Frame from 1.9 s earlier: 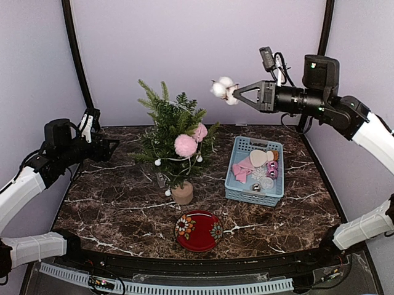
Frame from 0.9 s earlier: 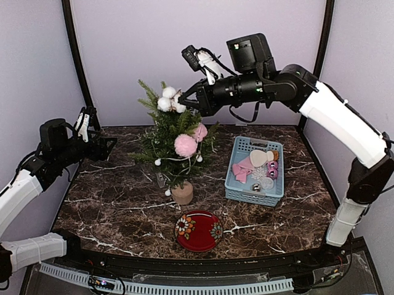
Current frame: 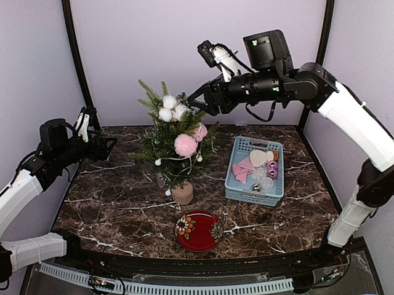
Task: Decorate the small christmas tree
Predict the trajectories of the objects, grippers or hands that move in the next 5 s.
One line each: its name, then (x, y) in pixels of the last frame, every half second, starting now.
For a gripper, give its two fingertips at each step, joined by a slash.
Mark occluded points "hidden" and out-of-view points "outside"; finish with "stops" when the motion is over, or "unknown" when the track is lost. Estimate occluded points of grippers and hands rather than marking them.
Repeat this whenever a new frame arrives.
pink fabric bow: (241, 171) (241, 171) (241, 171) (241, 171) (241, 171) (240, 173) (251, 145) (250, 121) (223, 111) (202, 115) (181, 120)
robot's left gripper: (100, 133)/(116, 140) (99, 134)/(116, 140) (100, 135)/(117, 141) (101, 136)/(118, 142) (101, 136)/(118, 142) (101, 136)/(118, 142) (100, 136)/(117, 142) (100, 134)/(116, 140) (110, 102)/(118, 99) (153, 117)/(153, 111) (153, 116)/(155, 112)
robot's right gripper: (189, 101)/(204, 91) (246, 107)/(262, 107) (259, 145)/(272, 147) (250, 159)/(261, 159) (241, 168)/(250, 169) (243, 173)/(249, 173) (254, 155)/(255, 155) (258, 119)/(258, 119) (216, 104)/(216, 104) (172, 115)/(173, 114) (174, 111)/(175, 111)

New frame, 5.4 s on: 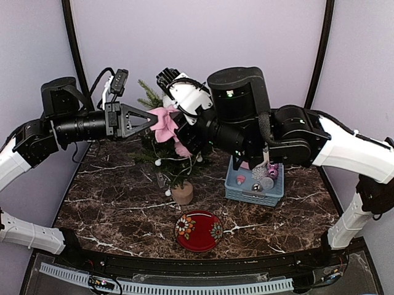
pink fabric bow: (165, 124) (147, 137) (143, 140) (142, 140) (142, 138) (146, 136) stops
robot's left gripper: (157, 120)/(157, 119) (134, 134)/(134, 134) (127, 143)/(127, 143) (137, 142)/(137, 143) (139, 128)/(139, 128) (146, 126)/(146, 127) (153, 128)/(154, 129) (148, 120)/(154, 126) (134, 110)/(147, 120) (102, 121)/(118, 123) (85, 156)/(100, 149)
robot's right gripper: (171, 116)/(179, 108) (217, 89)/(240, 77) (209, 105)/(230, 94) (209, 110)/(230, 99) (209, 110)/(230, 99) (206, 110)/(226, 100) (200, 113)/(221, 103) (201, 117)/(221, 107) (219, 104)/(240, 99) (261, 130)/(279, 133) (280, 147)/(296, 153)

